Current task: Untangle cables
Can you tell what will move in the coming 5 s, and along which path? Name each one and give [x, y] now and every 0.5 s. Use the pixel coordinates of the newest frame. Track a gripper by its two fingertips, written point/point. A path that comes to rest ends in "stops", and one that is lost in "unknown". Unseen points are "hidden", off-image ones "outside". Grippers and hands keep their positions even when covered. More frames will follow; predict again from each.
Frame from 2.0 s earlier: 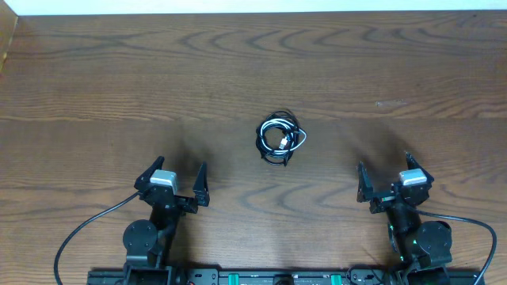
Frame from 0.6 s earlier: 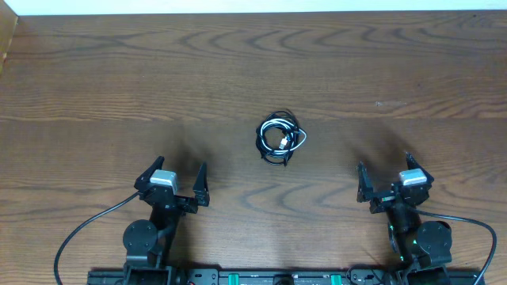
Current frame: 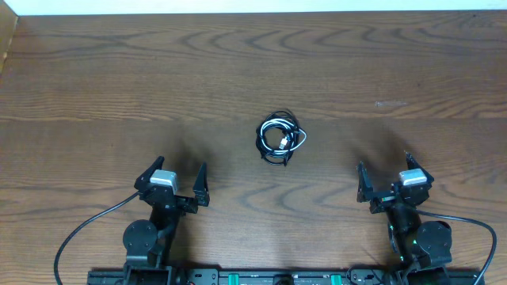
robot's left gripper: [164, 157]/[204, 164] [164, 157]/[204, 164] [164, 157]/[204, 164] [164, 157]/[204, 164] [164, 157]/[204, 164] [164, 157]/[204, 164] [164, 157]/[204, 164] [162, 154]/[203, 161] [148, 153]/[195, 165] [161, 146]/[206, 150] [197, 150]/[200, 150]

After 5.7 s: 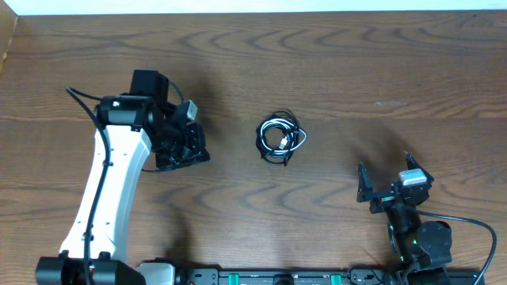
coiled white cable: [281, 138] [281, 138] [281, 138] [281, 137] [281, 136] [281, 134] [281, 130] stops
robot's left gripper: [207, 156]/[208, 156] [230, 160]/[232, 160] [235, 161]/[255, 159] [255, 161]/[276, 160] [257, 164]/[277, 163] [262, 159]/[280, 158] [261, 155]/[279, 153] stops

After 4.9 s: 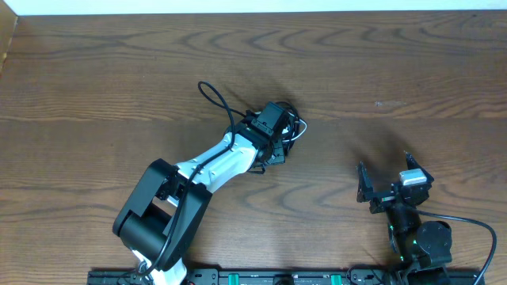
coiled black cable: [278, 128] [278, 128] [278, 129] [279, 128] [279, 128] [279, 127] [279, 127] [279, 127] [274, 135] [275, 156] [268, 177]
coiled white cable: [281, 127] [281, 127] [281, 127] [282, 127] [282, 127] [281, 127] [281, 127] [281, 127] [277, 134] [277, 155] [270, 175]
robot's left gripper: [260, 155]/[278, 153] [260, 155]/[278, 153] [262, 155]/[275, 153] [256, 160]/[258, 160] [258, 144]/[274, 140] [260, 147]/[262, 147] [250, 133]/[269, 130] [252, 133]/[269, 130] [258, 138]/[260, 138] [257, 161]/[260, 161] [250, 184]/[252, 184]

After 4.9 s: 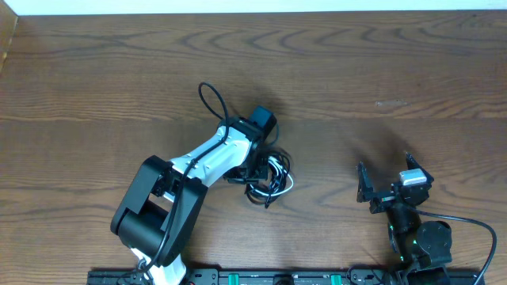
coiled black cable: [267, 178] [271, 172] [282, 153] [288, 144] [288, 145] [284, 144] [279, 145] [279, 150] [280, 153] stops
coiled white cable: [269, 176] [274, 170] [284, 154] [290, 146] [289, 149] [285, 148] [281, 146] [281, 151] [281, 154] stops
robot's left gripper: [249, 182]/[252, 182] [249, 183]/[252, 183] [265, 149]/[268, 148] [270, 144]/[272, 144] [266, 141]/[269, 142] [251, 132]/[253, 133] [262, 142]/[265, 143] [256, 144]/[279, 145] [249, 143]/[266, 142] [263, 148]/[270, 148] [264, 148]/[269, 148]

